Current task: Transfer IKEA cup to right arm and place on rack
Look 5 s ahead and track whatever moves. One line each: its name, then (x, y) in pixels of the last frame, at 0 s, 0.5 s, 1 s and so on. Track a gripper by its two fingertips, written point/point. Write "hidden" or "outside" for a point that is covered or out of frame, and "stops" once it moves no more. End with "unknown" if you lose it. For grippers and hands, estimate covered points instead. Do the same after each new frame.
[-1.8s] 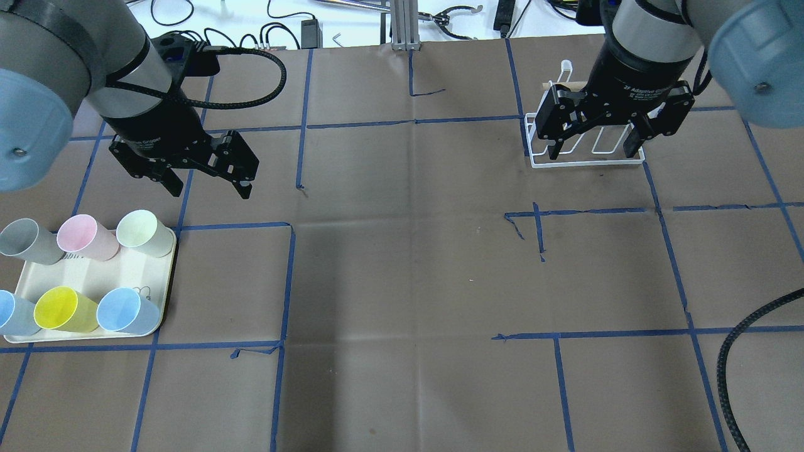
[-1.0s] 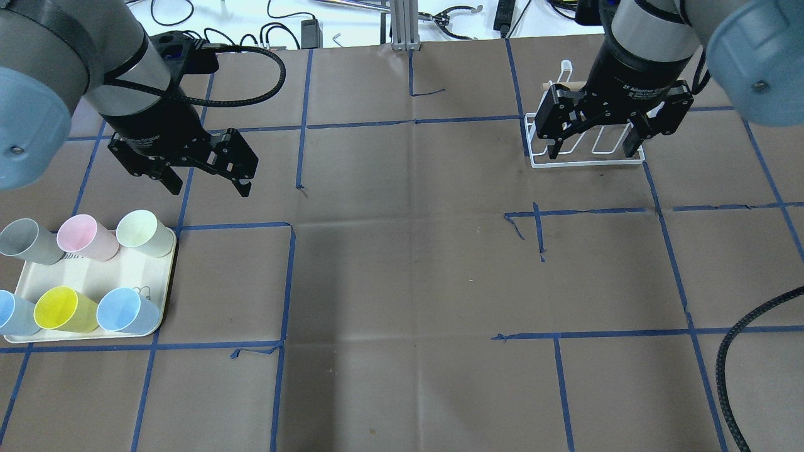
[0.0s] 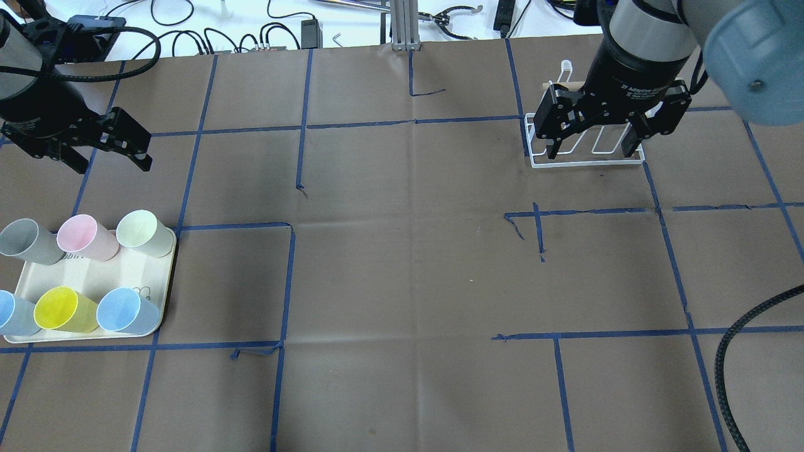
white plastic cup: (146, 234) (146, 234) (146, 234) (146, 234) (146, 234) (146, 234) (146, 234) (145, 235) (135, 231) (119, 222) (94, 208)
robot's left gripper: (87, 169)/(146, 167) (58, 177)/(113, 171) (91, 199)/(141, 194) (119, 231)/(165, 227) (120, 239)/(166, 236) (122, 234)/(169, 231) (130, 235)/(175, 232) (132, 236)/(175, 234) (147, 236)/(164, 235) (147, 225)/(148, 225) (109, 203)/(110, 203)
robot's right gripper: (552, 155)/(620, 153) (550, 155)/(618, 154) (546, 147)/(613, 148) (506, 124)/(565, 134) (477, 102)/(525, 132) (455, 102)/(490, 144) (448, 121)/(469, 168) (442, 134)/(456, 184) (444, 130)/(457, 178) (449, 125)/(461, 174) (454, 121)/(465, 170)

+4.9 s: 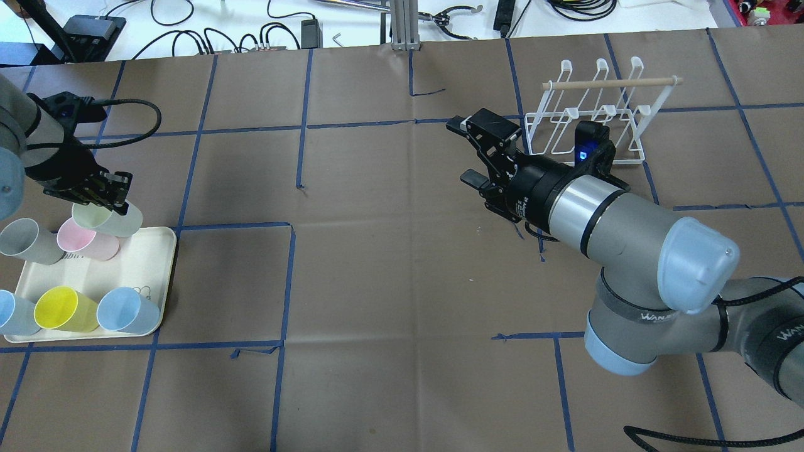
white plastic cup: (108, 216) (84, 185) (115, 139) (184, 71) (239, 24) (305, 56) (350, 95) (378, 115) (388, 119) (393, 122) (394, 123)
robot's left gripper: (123, 210)/(124, 210) (84, 178)/(86, 178) (127, 132)/(129, 132) (185, 50)/(185, 49) (239, 20)/(240, 20) (311, 75)/(312, 75) (357, 128)/(358, 129) (386, 139)/(387, 140) (391, 142)/(392, 143) (396, 144)/(397, 146) (396, 145)/(397, 146)
robot's right gripper: (451, 123)/(463, 172) (455, 121)/(467, 170) (455, 123)/(467, 171) (454, 124)/(466, 173) (454, 125)/(466, 174) (454, 126)/(466, 174) (459, 131)/(470, 180) (467, 126)/(471, 180) (453, 120)/(459, 176) (424, 112)/(434, 167) (410, 104)/(421, 159)

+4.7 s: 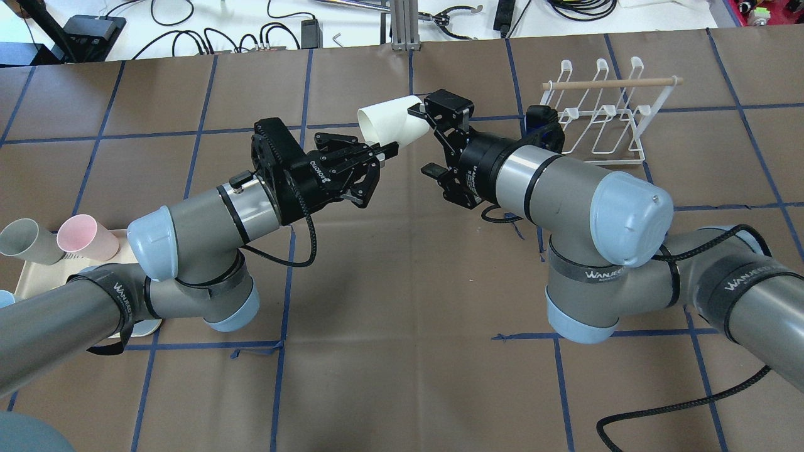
white plastic cup: (394, 123) (394, 123) (394, 123) (394, 123) (394, 123) (394, 123) (393, 124) (393, 127) (414, 113) (446, 89) (478, 65)
robot's left gripper: (396, 145)/(397, 146) (397, 145)/(398, 146) (397, 146)/(398, 147) (396, 145)/(397, 146) (396, 145)/(397, 146) (396, 145)/(397, 146) (396, 144)/(397, 145) (390, 137)/(401, 149) (366, 124)/(399, 160) (305, 105)/(340, 135) (255, 83)/(294, 96)
robot's right gripper: (414, 110)/(425, 165) (408, 101)/(420, 155) (406, 93)/(417, 147) (404, 90)/(415, 143) (398, 92)/(411, 146) (397, 94)/(409, 143) (395, 100)/(405, 138) (395, 100)/(405, 138) (396, 98)/(406, 135) (418, 74)/(429, 111) (474, 33)/(491, 64)

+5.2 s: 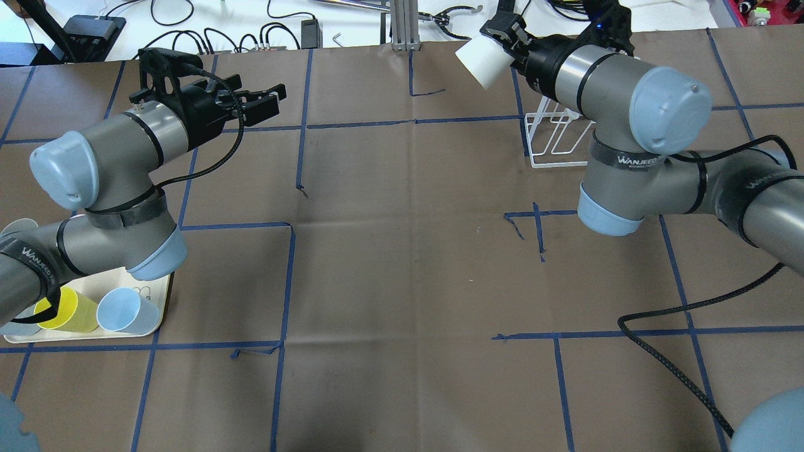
white plastic cup: (487, 58) (524, 54) (543, 47) (563, 40) (578, 35) (572, 50) (567, 66) (560, 82) stops
robot's left gripper: (243, 79)/(284, 89) (226, 78)/(272, 79) (213, 107)/(265, 104) (179, 144)/(239, 140) (172, 158)/(234, 154) (134, 200)/(198, 196) (77, 244)/(139, 240) (46, 299)/(105, 294) (64, 306)/(120, 302) (91, 308)/(142, 304) (104, 308)/(151, 305)
robot's right gripper: (485, 29)/(505, 56) (521, 24)/(554, 34) (557, 6)/(593, 7) (570, 6)/(605, 6) (566, 17)/(600, 16) (560, 34)/(593, 33) (557, 40)/(594, 40) (555, 37)/(601, 37) (553, 19)/(602, 18) outside (521, 12)/(570, 29)

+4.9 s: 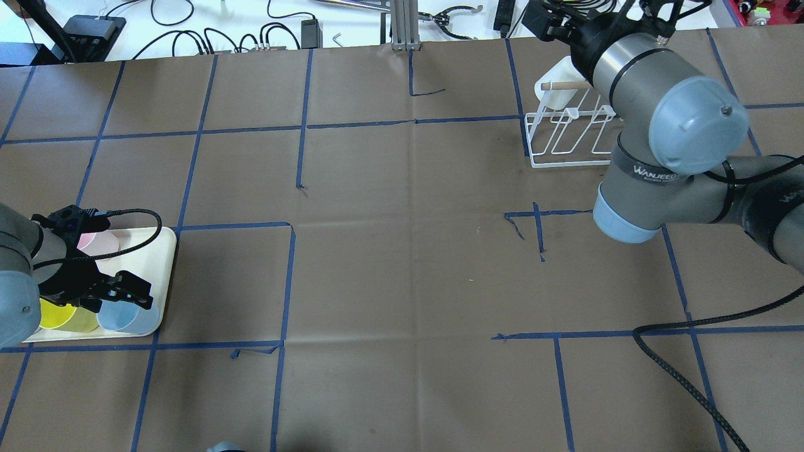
light blue plastic cup: (128, 311) (128, 311) (128, 312) (123, 310) (106, 293) (70, 252) (40, 191) (115, 115) (204, 51) (267, 45) (322, 65)
robot's left gripper: (101, 307)/(149, 304) (115, 316)/(161, 312) (116, 317)/(162, 314) (129, 312)/(148, 311) (122, 290)/(123, 290) (79, 246)/(80, 246) (43, 183)/(44, 183) (130, 103)/(131, 103) (207, 44)/(208, 44) (269, 43)/(270, 44) (326, 81)/(327, 82)
robot's right gripper: (535, 2)/(586, 15) (489, 35)/(529, 63) (475, 69)/(494, 114) (464, 72)/(471, 123) (466, 67)/(467, 120) stops

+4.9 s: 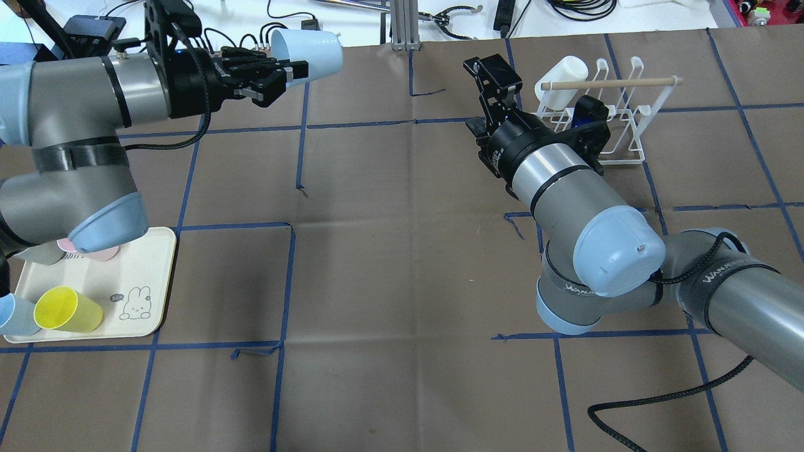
light blue plastic cup: (306, 55) (356, 87) (373, 101) (387, 109) stops
robot's left gripper: (309, 69)/(310, 69) (358, 108)/(359, 109) (374, 122)/(375, 122) (387, 130)/(388, 131) stops
robot's right gripper: (471, 64)/(471, 118) (467, 69)/(467, 124) (458, 73)/(454, 131) (440, 84)/(437, 142) (432, 85)/(429, 144) (420, 82)/(417, 142) (409, 75)/(407, 136) (402, 76)/(401, 137) (396, 79)/(395, 139) (394, 83)/(394, 133) (392, 85)/(392, 129)

